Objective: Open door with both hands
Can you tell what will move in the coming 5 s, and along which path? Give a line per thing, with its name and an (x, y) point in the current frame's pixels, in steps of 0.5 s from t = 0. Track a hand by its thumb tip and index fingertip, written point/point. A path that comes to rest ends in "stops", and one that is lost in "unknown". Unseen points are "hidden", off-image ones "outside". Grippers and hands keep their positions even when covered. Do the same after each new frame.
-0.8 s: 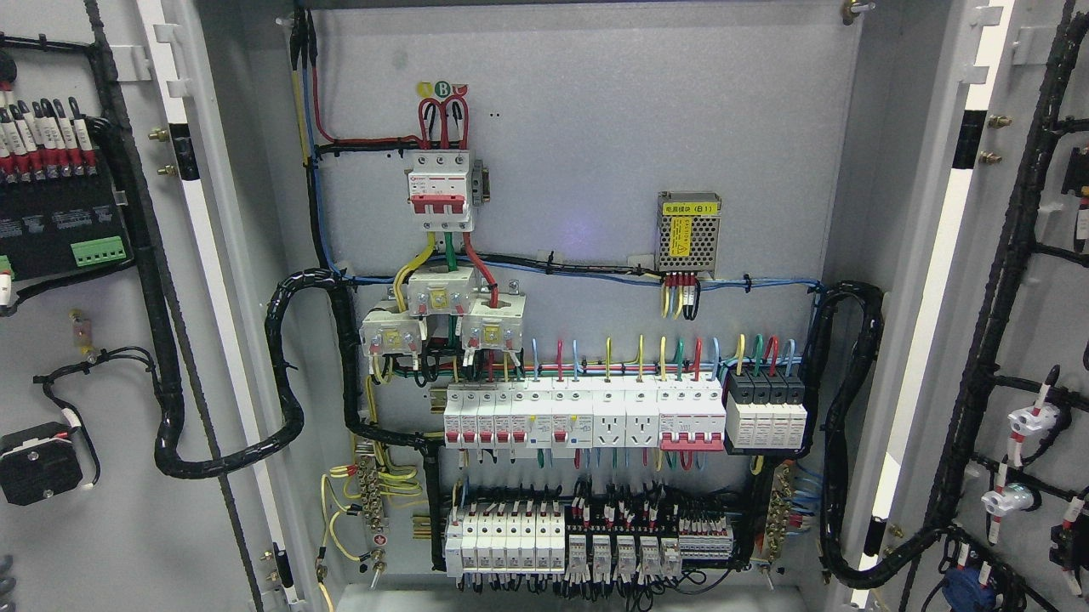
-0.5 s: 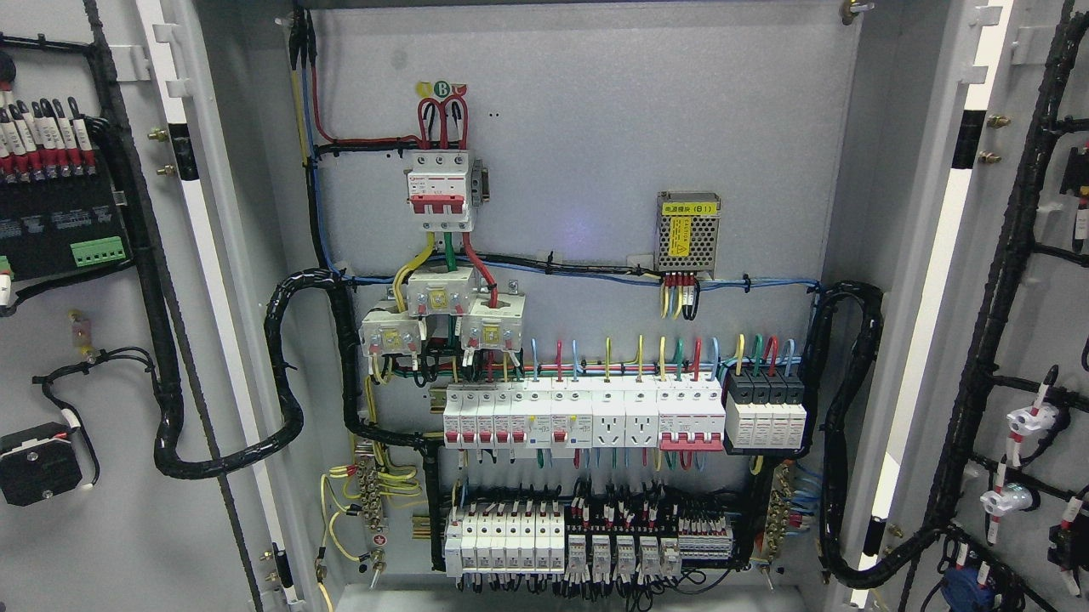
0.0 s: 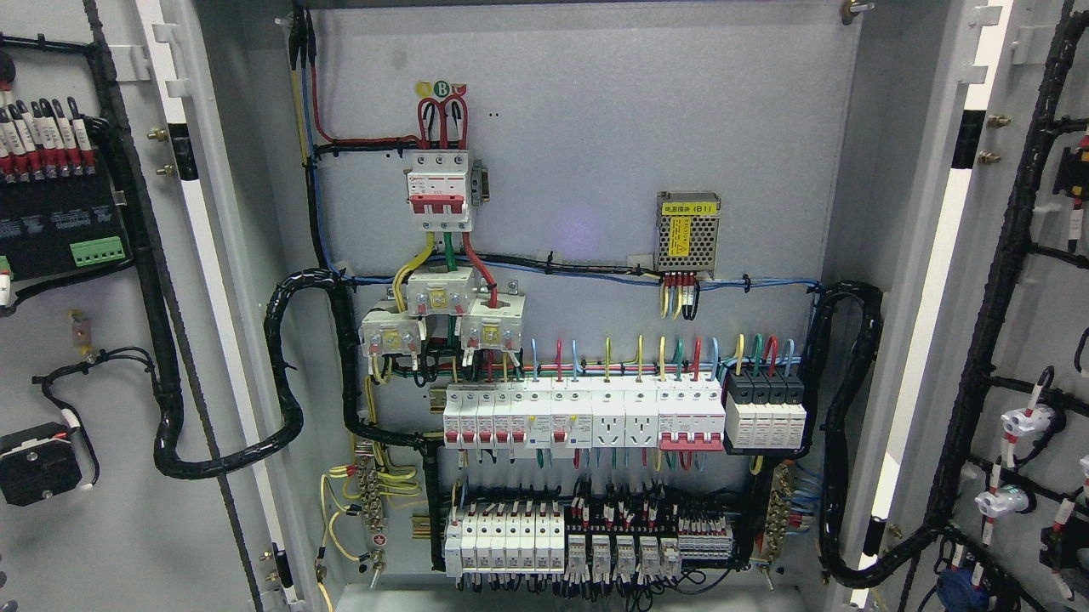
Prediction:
left robot hand: (0, 598)/(5, 578) (0, 581)/(24, 554) outside outside outside outside outside outside outside outside outside

